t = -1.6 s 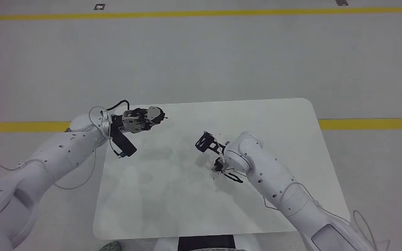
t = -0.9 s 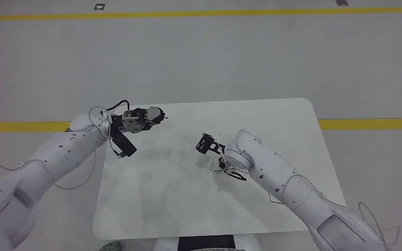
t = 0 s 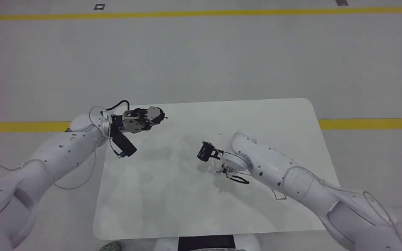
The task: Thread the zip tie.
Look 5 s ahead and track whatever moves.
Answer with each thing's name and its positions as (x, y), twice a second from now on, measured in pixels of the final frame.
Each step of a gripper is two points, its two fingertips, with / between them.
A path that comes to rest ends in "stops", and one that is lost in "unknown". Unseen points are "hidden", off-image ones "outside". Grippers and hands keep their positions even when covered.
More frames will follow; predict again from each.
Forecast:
robot's right gripper: (225, 172)/(231, 159) (226, 177)/(232, 163) (225, 170)/(228, 164) (222, 165)/(231, 154) (224, 168)/(233, 154) (223, 171)/(231, 157) (224, 169)/(230, 159) (226, 164)/(226, 164) (225, 161)/(225, 161) (226, 163)/(227, 162) (226, 167)/(229, 163)

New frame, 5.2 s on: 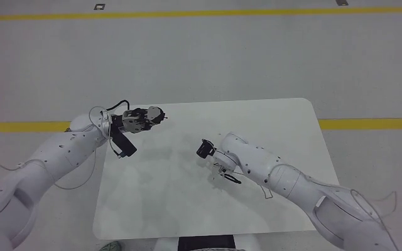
thin curved black zip tie: (224, 168) (223, 166) (220, 156) (222, 145) (218, 133) (214, 114) (212, 99) (206, 97) (199, 96) (198, 94) (206, 92)
small black zip tie: (163, 118) (163, 118) (163, 118) (163, 118) (164, 118) (168, 116) (175, 111) (177, 111) (179, 110) (181, 111) (186, 113)
robot's left gripper: (165, 115)/(165, 116) (165, 115)/(165, 116) (165, 115)/(165, 116) (165, 115)/(165, 116) (165, 115)/(165, 116) (168, 113)/(168, 113) (178, 108)/(178, 108) (180, 108)/(180, 108) (180, 108)/(180, 108) (180, 108)/(180, 108) (183, 110)/(184, 110)
robot's right gripper: (227, 167)/(230, 162) (228, 163)/(228, 163) (224, 156)/(225, 156) (223, 147)/(223, 147) (217, 143)/(217, 143) (210, 115)/(210, 115) (203, 105)/(204, 105) (202, 105)/(202, 105) (192, 98)/(192, 98) (188, 96)/(188, 96) (200, 91)/(201, 91)

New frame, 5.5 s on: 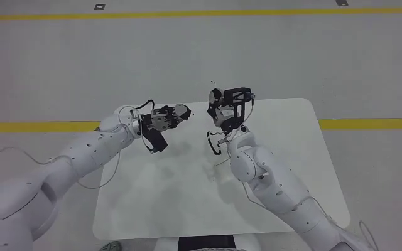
thin curved black zip tie: (215, 91) (215, 93) (212, 96) (206, 99) stops
robot's right gripper: (210, 91)/(210, 91) (210, 93)/(211, 93) (209, 95)/(209, 95) (202, 100)/(202, 99) stops

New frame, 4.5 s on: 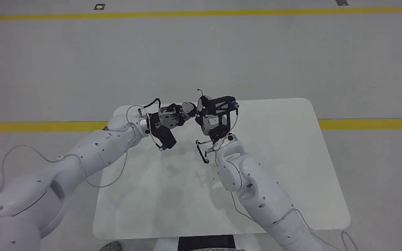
robot's right gripper: (198, 98)/(199, 98) (200, 98)/(201, 98) (201, 98)/(201, 98) (200, 99)/(200, 99) (203, 97)/(203, 97) (201, 96)/(201, 96) (199, 98)/(200, 98) (199, 98)/(199, 98) (200, 100)/(200, 99) (199, 100)/(201, 100) (193, 99)/(211, 95)

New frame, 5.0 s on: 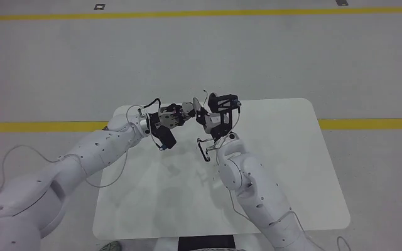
thin curved black zip tie: (205, 100) (205, 100) (205, 102) (204, 103) (203, 105) (197, 99) (190, 91) (186, 86) stops
small black zip tie: (197, 111) (197, 111) (197, 111) (197, 111) (197, 111) (193, 106) (189, 99) (186, 94) (186, 92) stops
robot's left gripper: (198, 109)/(198, 109) (198, 109)/(198, 109) (198, 109)/(198, 109) (198, 109)/(198, 109) (198, 109)/(198, 109) (196, 105)/(197, 105) (185, 94)/(186, 94) (183, 90)/(183, 91) (185, 90)/(186, 90) stops
robot's right gripper: (192, 99)/(211, 95) (199, 96)/(209, 94) (204, 96)/(205, 96) (201, 100)/(202, 99) (201, 101)/(202, 101) (197, 105)/(233, 98) (202, 105)/(244, 93) (193, 109)/(234, 91) (187, 110)/(226, 89) (183, 104)/(213, 86) (193, 94)/(193, 93)

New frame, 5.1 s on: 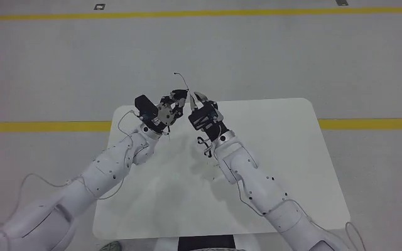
thin curved black zip tie: (186, 84) (186, 84) (186, 84) (186, 84) (185, 84) (188, 88) (193, 92) (199, 96) (192, 100) (187, 102) (185, 106)
robot's right gripper: (191, 94)/(193, 93) (191, 97)/(199, 92) (188, 98)/(196, 92) (186, 95)/(189, 92) (188, 91)/(189, 91) (193, 92)/(193, 92) (198, 95)/(199, 95) (204, 98)/(205, 98) (210, 99)/(210, 99) (211, 107)/(242, 92) (218, 106)/(255, 92)

